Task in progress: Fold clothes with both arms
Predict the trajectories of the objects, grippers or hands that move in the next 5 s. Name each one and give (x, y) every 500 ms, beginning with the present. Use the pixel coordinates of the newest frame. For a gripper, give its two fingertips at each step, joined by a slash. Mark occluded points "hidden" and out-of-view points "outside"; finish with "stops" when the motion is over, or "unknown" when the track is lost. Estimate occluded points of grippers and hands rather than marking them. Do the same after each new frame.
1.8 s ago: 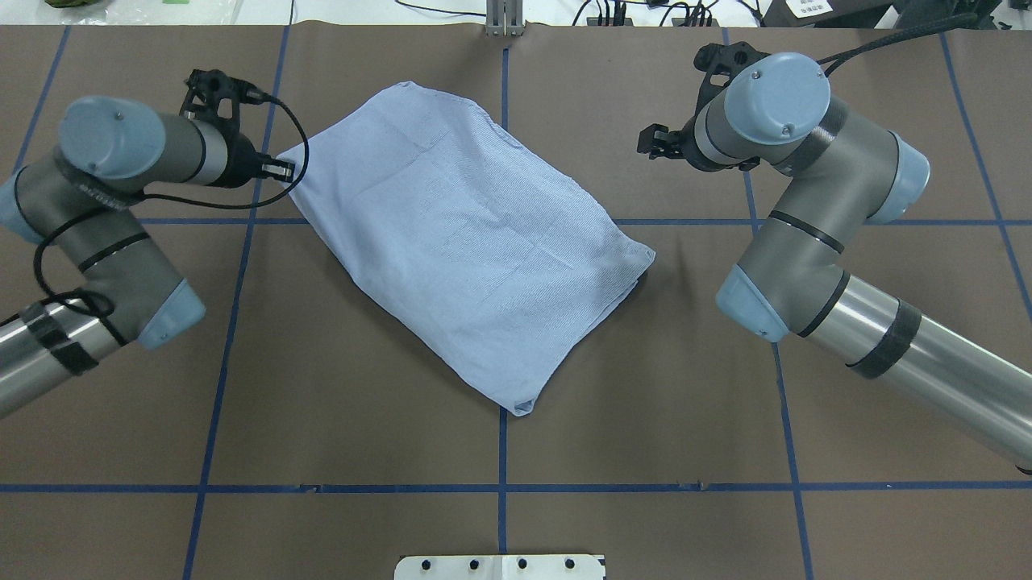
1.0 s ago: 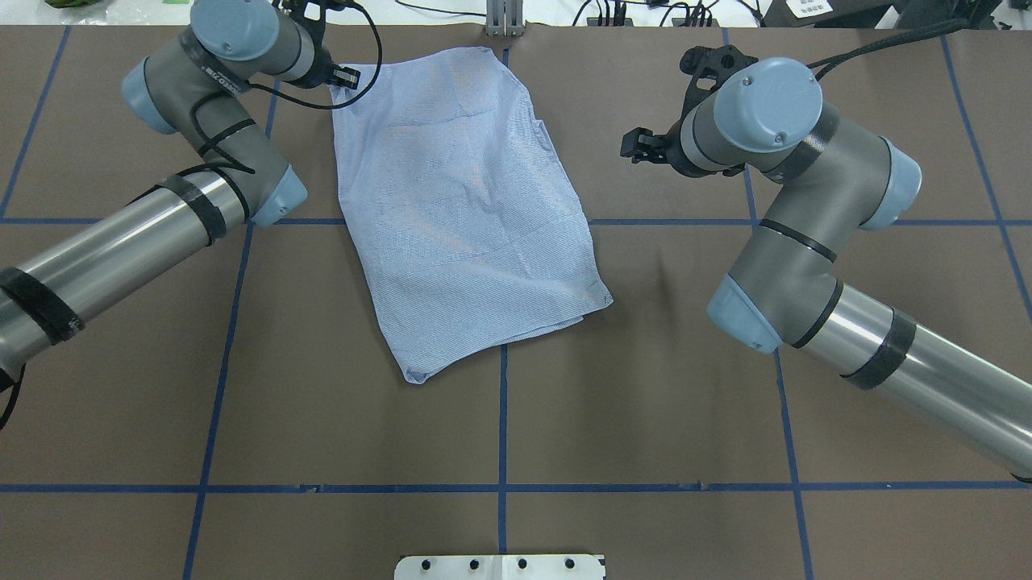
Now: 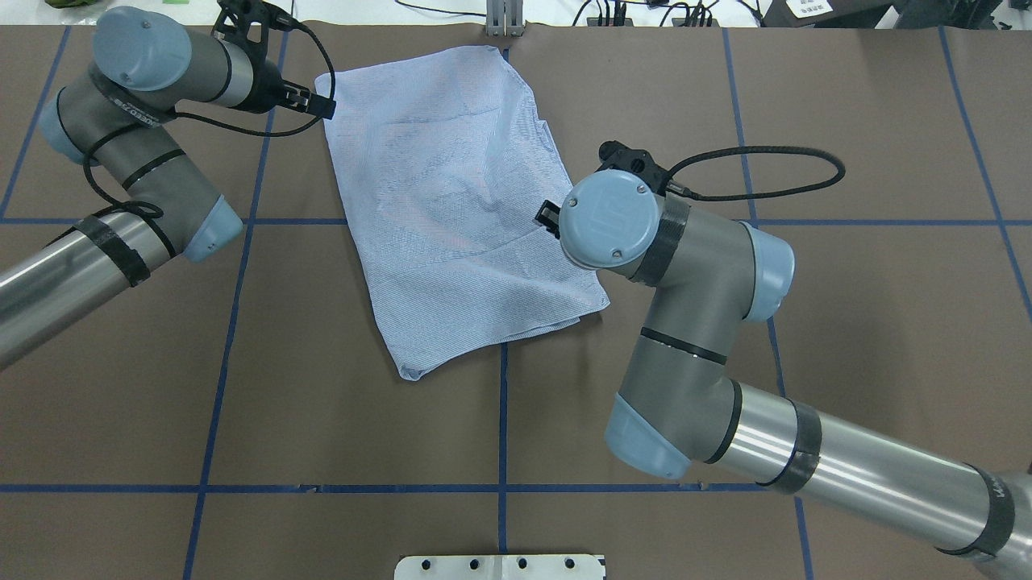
robot's left gripper: (285, 90)/(334, 109) (288, 94)/(337, 113) (289, 95)/(338, 114) (289, 96)/(337, 114) (289, 97)/(338, 115) (290, 96)/(338, 114) (288, 111)/(337, 126) (310, 227)/(358, 227) (344, 322)/(391, 310) (374, 356)/(409, 341) (394, 356)/(429, 341)
robot's right gripper: (560, 228)/(614, 260) (535, 273)/(585, 308) (520, 294)/(567, 329) (523, 296)/(568, 330) (532, 304)/(553, 320) (530, 306)/(543, 315) (530, 306)/(532, 308) stops

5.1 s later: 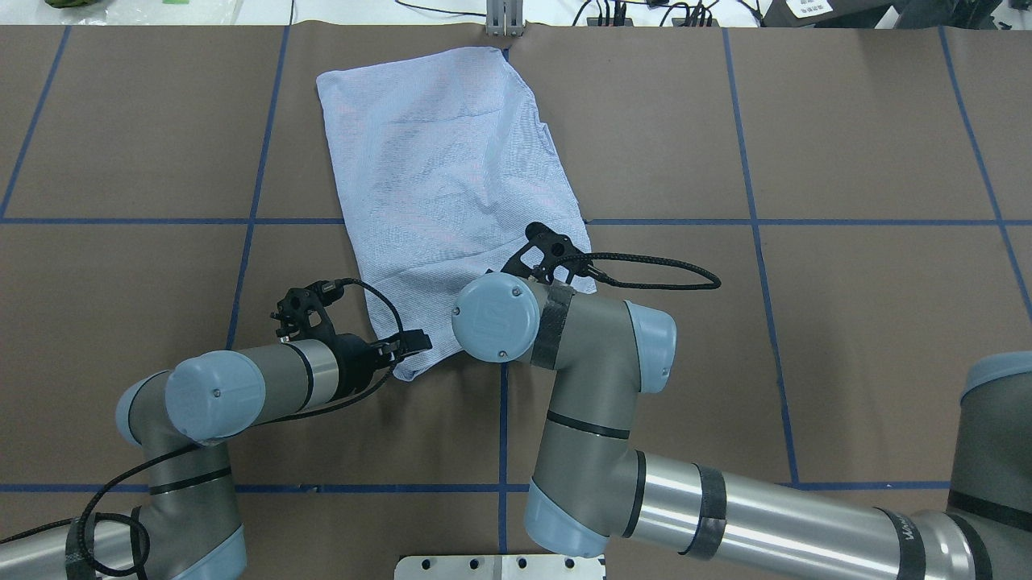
light blue striped shirt: (453, 213) (454, 213) (473, 240) (513, 316) (517, 336) (516, 323) (516, 304) (514, 289) (514, 282) stops
robot's left gripper: (395, 356)/(430, 341) (413, 348)/(414, 347) (414, 349)/(415, 349) (401, 408)/(402, 407) (400, 436)/(402, 436) (428, 368)/(430, 368) (424, 241)/(426, 241) (423, 189)/(425, 189) (415, 186)/(435, 184) (336, 164)/(391, 172) (189, 135)/(250, 165)
robot's right gripper: (527, 303)/(529, 305) (528, 303)/(531, 305) (558, 327)/(560, 328) (593, 435)/(596, 437) (619, 436)/(622, 437) (589, 345)/(592, 346) (583, 272)/(585, 273) (573, 228)/(575, 229) (558, 211)/(575, 218) (577, 162)/(636, 181) (750, 152)/(821, 154)

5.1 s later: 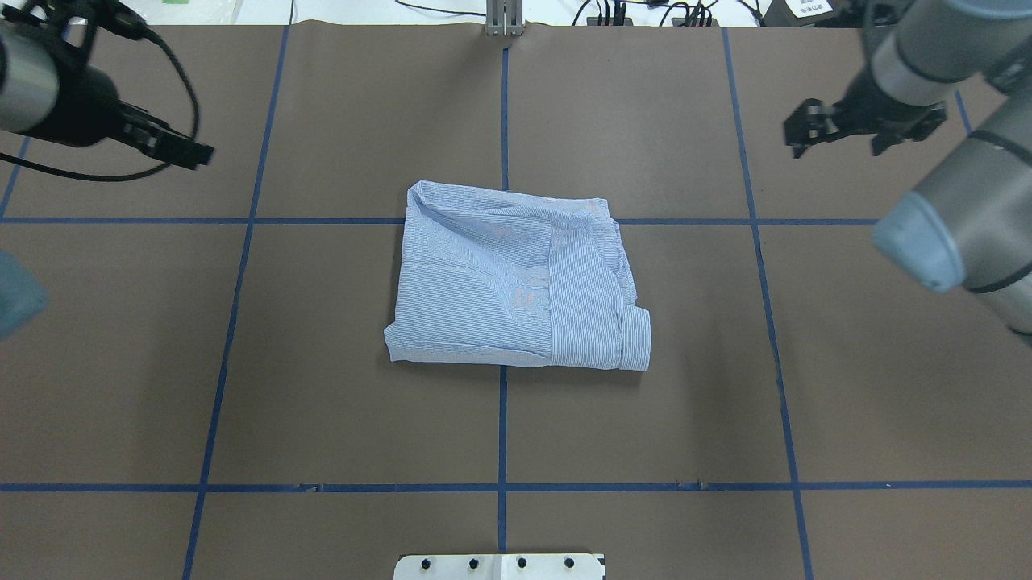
robot's left gripper: (147, 119)/(209, 154) outside outside outside outside outside outside stops
robot's right gripper: (798, 153)/(870, 150) outside outside outside outside outside stops

